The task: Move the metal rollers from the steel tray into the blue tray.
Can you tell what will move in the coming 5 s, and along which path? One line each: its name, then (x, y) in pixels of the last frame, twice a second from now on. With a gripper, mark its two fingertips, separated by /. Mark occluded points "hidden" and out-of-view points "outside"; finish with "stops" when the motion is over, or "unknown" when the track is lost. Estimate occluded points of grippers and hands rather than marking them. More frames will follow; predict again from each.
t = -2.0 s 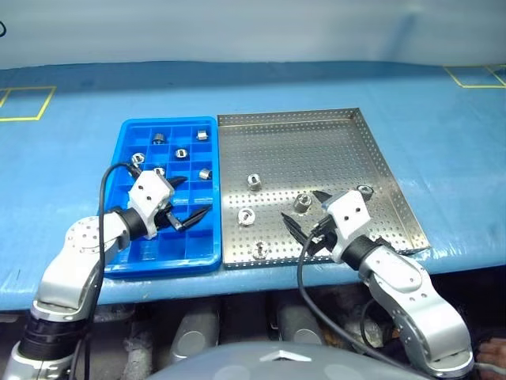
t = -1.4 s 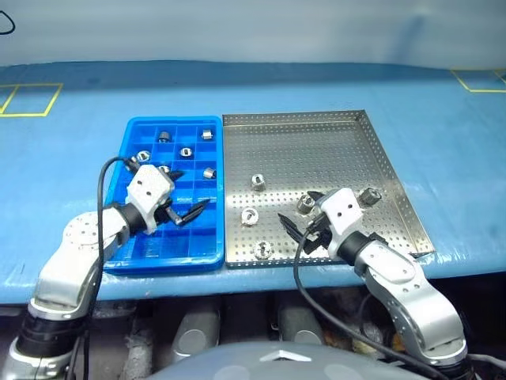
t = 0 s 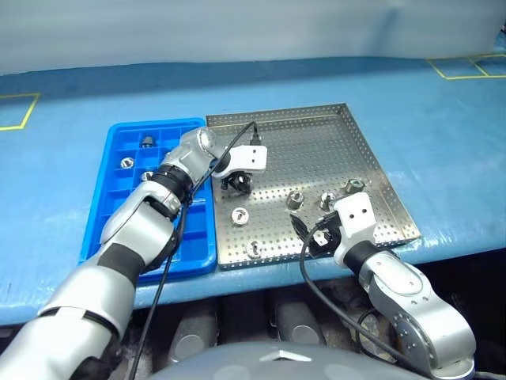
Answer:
metal roller: (245, 183) (215, 133) (166, 185) (151, 211) (166, 215) (148, 221) hidden hidden hidden (163, 213) (167, 209)
metal roller: (240, 216) (237, 218) (253, 216) hidden hidden (245, 216) (236, 216) (244, 209) (241, 178) (150, 156) (130, 182)
metal roller: (254, 249) (252, 251) (266, 250) (267, 251) (269, 251) (259, 250) (252, 249) (251, 249) (253, 250) (268, 251) (271, 250)
metal roller: (295, 199) (293, 199) (311, 204) (312, 206) (315, 207) (301, 202) (292, 199) (290, 198) (293, 199) (313, 206) (317, 207)
metal roller: (327, 201) hidden (345, 208) (347, 210) (349, 211) hidden (325, 199) (323, 198) (325, 199) (347, 210) (353, 213)
metal roller: (353, 188) (354, 187) (376, 199) (377, 199) (380, 201) (364, 192) (352, 186) (350, 185) (352, 187) (378, 200) (384, 204)
left gripper: (249, 180)/(248, 192) (222, 124)/(228, 141) (171, 177)/(179, 191) (157, 203)/(166, 213) (155, 192)/(174, 210) (246, 151)/(251, 188) (246, 203)/(232, 236) (251, 202)/(242, 223) (249, 173)/(247, 187) (156, 149)/(163, 158) (133, 172)/(140, 180)
right gripper: (290, 215)/(326, 203) (271, 203)/(304, 187) (225, 210)/(251, 180) (205, 227)/(226, 193) (214, 221)/(236, 189) (272, 222)/(300, 199) (275, 227)/(306, 206) (270, 224)/(302, 201) (253, 215)/(284, 190) (196, 212)/(219, 177) (185, 216)/(205, 182)

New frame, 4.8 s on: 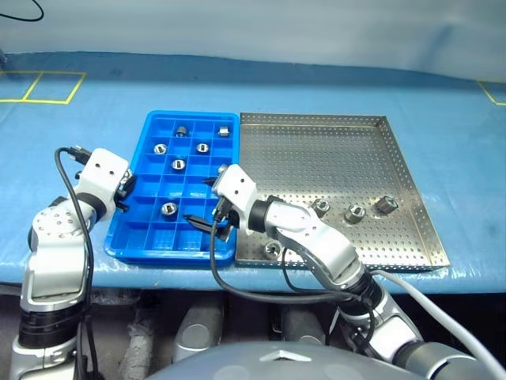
metal roller: (168, 209) (164, 210) (161, 212) (152, 218) (139, 228) hidden hidden hidden hidden (147, 223) (160, 216)
metal roller: (126, 180) (136, 184) (141, 187) (139, 188) hidden hidden hidden (85, 225) (86, 223) (106, 211) (139, 190)
metal roller: (273, 250) (268, 249) (265, 249) (260, 249) (249, 248) (242, 247) (238, 248) (235, 248) (260, 202) (239, 163) (165, 194)
metal roller: (319, 207) (314, 205) (311, 204) (303, 202) (288, 197) (278, 195) (273, 193) (267, 192) (267, 192) hidden (319, 206)
metal roller: (355, 214) (350, 211) (346, 209) (337, 205) (321, 197) (311, 193) (305, 190) (298, 189) (298, 188) (315, 195) (345, 207)
metal roller: (386, 205) (380, 202) (376, 199) (367, 194) (348, 184) (337, 178) (330, 175) (322, 172) (322, 172) (342, 180) (375, 197)
left gripper: (130, 171)/(136, 179) (138, 172)/(147, 181) (147, 158)/(162, 170) (193, 136)/(206, 161) (260, 164)/(248, 200) (258, 206)/(233, 232) (256, 230)/(224, 251) (253, 242)/(227, 257) (274, 196)/(261, 214) (245, 155)/(246, 177) (165, 184)/(176, 203)
right gripper: (183, 215)/(203, 180) (186, 217)/(207, 183) (198, 214)/(220, 182) (240, 212)/(266, 184) (286, 221)/(318, 200) (279, 221)/(313, 202) (276, 220)/(311, 202) (278, 217)/(313, 201) (270, 208)/(302, 191) (240, 199)/(267, 175) (197, 216)/(216, 181)

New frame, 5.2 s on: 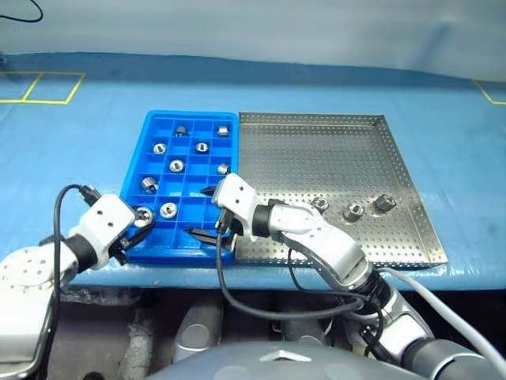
metal roller: (168, 211) (169, 210) (168, 210) hidden hidden hidden (150, 219) (161, 214) (172, 208) (174, 207) hidden
metal roller: (149, 184) (151, 184) (149, 184) (127, 196) (121, 200) (121, 199) (128, 195) (141, 188) (154, 182) (148, 185) (127, 196)
metal roller: (142, 216) (126, 229) (135, 236) hidden (109, 256) (111, 255) hidden hidden hidden hidden hidden
metal roller: (319, 206) (319, 208) (319, 207) (302, 200) (296, 200) (279, 186) (245, 158) (225, 171) (204, 183) (204, 186) hidden
metal roller: (384, 203) (387, 206) (386, 205) (364, 192) (357, 188) (357, 188) (365, 192) (378, 200) (390, 208) (384, 204) (372, 196)
left gripper: (141, 207)/(154, 223) (125, 220)/(138, 232) (136, 188)/(172, 204) (217, 147)/(246, 173) (237, 170)/(260, 201) (232, 180)/(254, 211) (205, 180)/(231, 208) (185, 183)/(215, 214) (165, 186)/(198, 220) (183, 178)/(216, 203) (221, 170)/(247, 200)
right gripper: (184, 229)/(200, 191) (183, 237)/(197, 198) (198, 222)/(217, 186) (284, 183)/(310, 175) (280, 195)/(305, 185) (269, 188)/(286, 178) (235, 163)/(252, 152) (210, 178)/(230, 161) (185, 193)/(207, 171) (230, 183)/(249, 167) (297, 182)/(320, 173)

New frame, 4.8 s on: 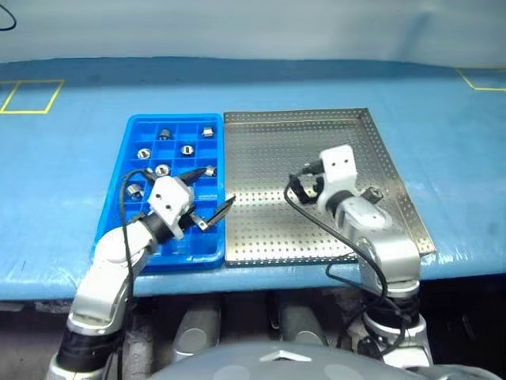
metal roller: hidden hidden hidden hidden (165, 211) (165, 212) (164, 212) hidden (130, 234) (131, 233) (138, 228)
metal roller: (134, 192) (116, 203) (116, 203) (130, 194) (146, 186) (145, 186) (144, 186) (125, 198) (108, 209) (105, 211) (114, 205)
metal roller: hidden (108, 259) (108, 259) hidden (134, 237) hidden hidden (107, 261) (102, 267) (100, 270) (106, 263)
metal roller: hidden (168, 198) (168, 198) (181, 193) (195, 189) (194, 189) (193, 189) (175, 196) (160, 202) (158, 203) hidden
metal roller: hidden (325, 199) (322, 197) (260, 150) (218, 183) (216, 197) (213, 212) (201, 218) hidden hidden hidden
metal roller: (372, 196) hidden hidden (367, 194) (383, 203) (382, 202) (381, 201) (361, 190) (344, 182) (338, 180) (290, 163)
left gripper: (208, 168)/(236, 196) (240, 174)/(265, 205) (239, 175)/(263, 205) (179, 183)/(212, 205) (146, 199)/(184, 216) (156, 191)/(192, 210) (166, 182)/(200, 204) (220, 166)/(246, 195) (261, 169)/(281, 203) (265, 178)/(285, 211) (230, 173)/(256, 199)
right gripper: (289, 176)/(311, 165) (309, 192)/(334, 185) (311, 194)/(330, 189) (249, 152)/(267, 143) (211, 188)/(227, 176) (221, 189)/(238, 176) (231, 190)/(250, 176) (300, 175)/(323, 167) (331, 174)/(355, 170) (328, 178)/(348, 174) (281, 166)/(299, 158)

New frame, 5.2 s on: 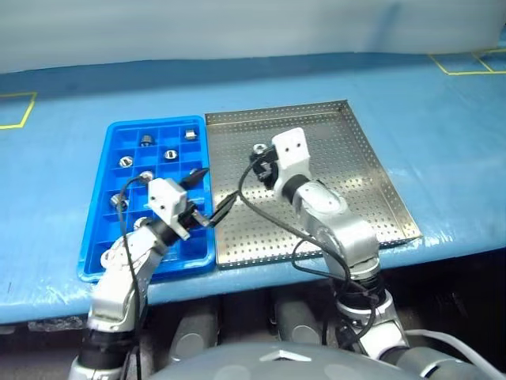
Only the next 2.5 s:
metal roller: (142, 225) (166, 212) (179, 207) (181, 207) (157, 218) hidden
metal roller: (119, 201) (146, 187) (162, 180) (164, 180) hidden (130, 196)
metal roller: (110, 258) (133, 240) (146, 231) (145, 229) hidden hidden
metal roller: hidden (195, 189) (210, 187) (211, 187) (185, 192) (181, 195)
metal roller: (260, 152) (198, 196) (189, 228) (201, 231) (179, 240) (175, 241)
left gripper: (209, 169)/(239, 191) (125, 208)/(166, 212) (108, 224)/(149, 226) (126, 205)/(167, 215) (176, 150)/(210, 173) (193, 177)/(220, 197)
right gripper: (251, 157)/(269, 148) (191, 204)/(209, 189) (183, 237)/(200, 220) (198, 236)/(217, 205) (261, 199)/(289, 177) (278, 207)/(305, 186)

